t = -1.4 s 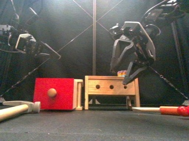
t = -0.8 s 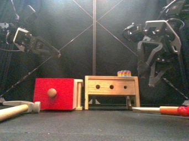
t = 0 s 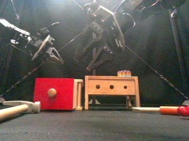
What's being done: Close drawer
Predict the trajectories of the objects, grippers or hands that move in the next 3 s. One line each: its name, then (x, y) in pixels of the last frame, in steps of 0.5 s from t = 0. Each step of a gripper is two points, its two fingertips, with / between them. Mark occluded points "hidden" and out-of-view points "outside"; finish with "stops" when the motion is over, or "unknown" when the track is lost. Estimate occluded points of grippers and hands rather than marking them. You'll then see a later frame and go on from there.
red drawer with wooden knob: (56, 94) (56, 94) (56, 94) (57, 93) (59, 94) (61, 94) (61, 94)
left gripper: (63, 62)/(62, 64) (67, 72)/(66, 74) (68, 75)/(67, 77) (68, 76)/(67, 78) stops
right gripper: (76, 60)/(88, 70) (71, 70)/(75, 74) (66, 76)/(67, 79) (60, 81)/(61, 84) (56, 86)/(57, 88) stops

